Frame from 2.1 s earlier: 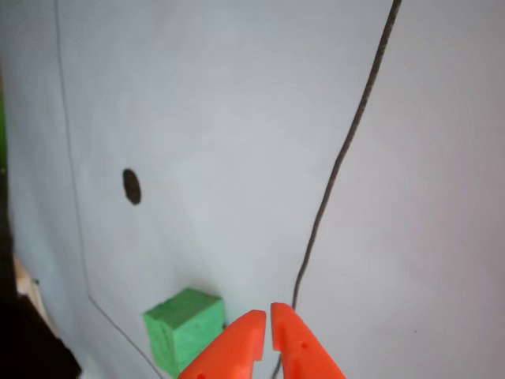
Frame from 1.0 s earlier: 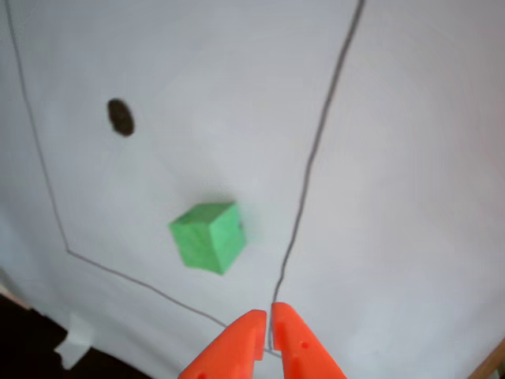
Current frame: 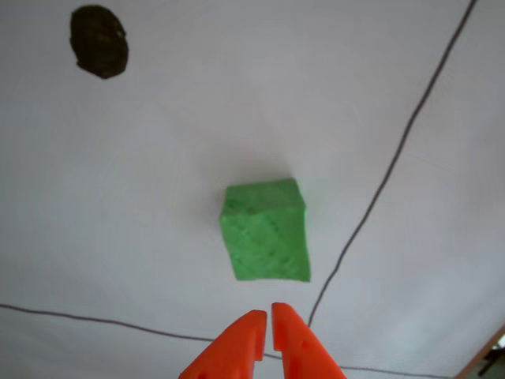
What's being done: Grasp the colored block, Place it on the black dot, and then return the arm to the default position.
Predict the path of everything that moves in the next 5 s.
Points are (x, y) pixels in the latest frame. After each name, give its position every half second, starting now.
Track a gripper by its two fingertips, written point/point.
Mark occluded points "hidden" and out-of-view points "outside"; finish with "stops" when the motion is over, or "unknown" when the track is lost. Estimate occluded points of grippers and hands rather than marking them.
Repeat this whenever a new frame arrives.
green block: (265, 230) (281, 227) (238, 244) (185, 258) (159, 283) (148, 309) (175, 322) (228, 325) (238, 325) stops
orange gripper: (261, 312)/(279, 304) (254, 310)/(278, 304) (172, 308)/(278, 303) (72, 312)/(279, 302) (42, 320)/(279, 302) (50, 319)/(279, 304) (96, 314)/(279, 305) (167, 306)/(279, 304) (181, 304)/(279, 304) stops

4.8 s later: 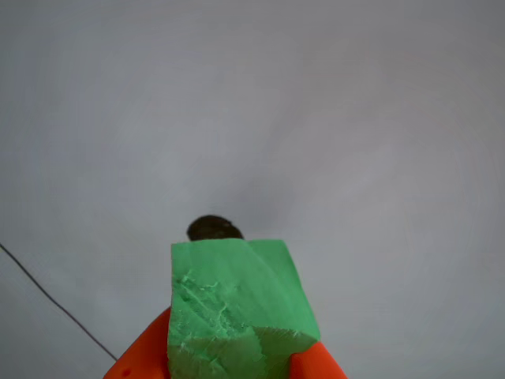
green block: (238, 324) (238, 324) (238, 324) (238, 324) (238, 324) (221, 317) (204, 309) (201, 249) (224, 97) (220, 63) (175, 129)
orange gripper: (181, 303)/(279, 303) (181, 303)/(279, 303) (181, 303)/(279, 303) (181, 304)/(279, 304) (181, 304)/(279, 304) (112, 321)/(278, 304) (42, 337)/(277, 304) (0, 347)/(277, 303) (0, 345)/(277, 304) (22, 336)/(277, 305) (131, 321)/(277, 304)

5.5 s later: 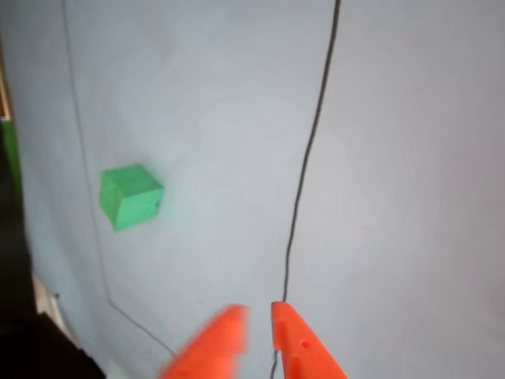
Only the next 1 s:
green block: (130, 196) (69, 213) (65, 174)
orange gripper: (241, 306)/(278, 303) (261, 311)/(279, 303) (261, 312)/(278, 304)

